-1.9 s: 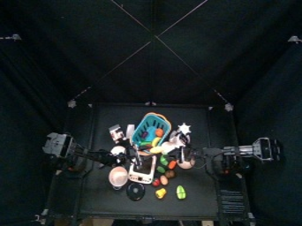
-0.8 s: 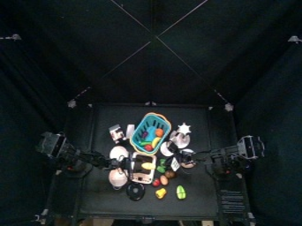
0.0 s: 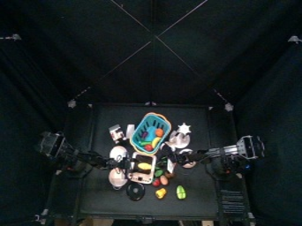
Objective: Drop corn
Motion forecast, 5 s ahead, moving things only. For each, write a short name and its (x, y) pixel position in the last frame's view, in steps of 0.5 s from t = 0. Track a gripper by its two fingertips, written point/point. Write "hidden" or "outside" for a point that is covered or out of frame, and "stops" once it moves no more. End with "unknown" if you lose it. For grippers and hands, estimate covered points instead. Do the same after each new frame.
yellow toy corn: (144, 166) (139, 163) (138, 163) (138, 163) (139, 163) (142, 164) (143, 164) (144, 165) (146, 165) (149, 165) (154, 164)
teal basket with orange handles: (151, 134) (151, 134) (152, 130) (152, 125) stops
left gripper: (143, 162)/(143, 170) (137, 159)/(137, 167) (137, 159)/(137, 167) (137, 159)/(136, 167) (138, 159)/(137, 167) (141, 160)/(140, 167) (142, 160)/(141, 168) (143, 160)/(142, 169) (143, 158)/(141, 170) (141, 157)/(139, 170) (138, 158)/(136, 170)
right gripper: (154, 167)/(156, 159) (147, 163)/(151, 153) (148, 156)/(152, 149) (151, 151)/(154, 145) (151, 155)/(155, 148) (144, 171)/(145, 158) (144, 170)/(145, 159) (144, 169)/(145, 160) (146, 169)/(147, 161) (149, 169)/(150, 161) (152, 167)/(154, 160)

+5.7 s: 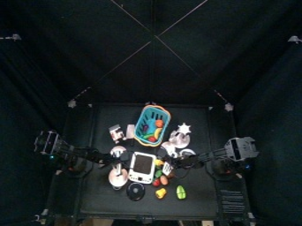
yellow toy corn: (160, 163) (161, 162) (161, 162) (162, 161) (159, 158) (156, 156) (150, 174) (146, 182) (145, 183) (145, 179) (147, 181)
white toy stove: (143, 168) (143, 168) (143, 168) (144, 167) (145, 164) (146, 160) stops
left gripper: (133, 159)/(131, 169) (134, 159)/(131, 169) (134, 159)/(132, 169) (134, 159)/(133, 169) (135, 154)/(134, 164) (135, 150)/(134, 160) (128, 147)/(127, 158) (125, 147)/(124, 158) (124, 159)/(123, 164) (124, 162)/(122, 166) (124, 162)/(122, 166)
right gripper: (157, 166)/(160, 159) (158, 165)/(161, 158) (158, 164)/(161, 158) (159, 164)/(162, 157) (156, 161)/(159, 155) (153, 159)/(157, 152) (147, 177)/(151, 170) (143, 185)/(146, 178) (142, 184)/(147, 179) (142, 180)/(148, 176) (143, 182)/(150, 178)

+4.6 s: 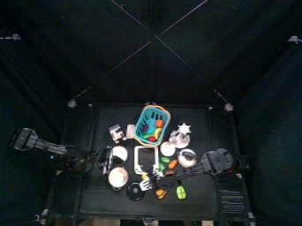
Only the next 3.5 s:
right gripper: (142, 179)/(148, 176) (144, 183)/(150, 179) (143, 184)/(150, 180) (142, 184)/(151, 180) (140, 184)/(149, 180) (137, 185)/(147, 180) (135, 187)/(144, 181) (134, 187)/(143, 181)

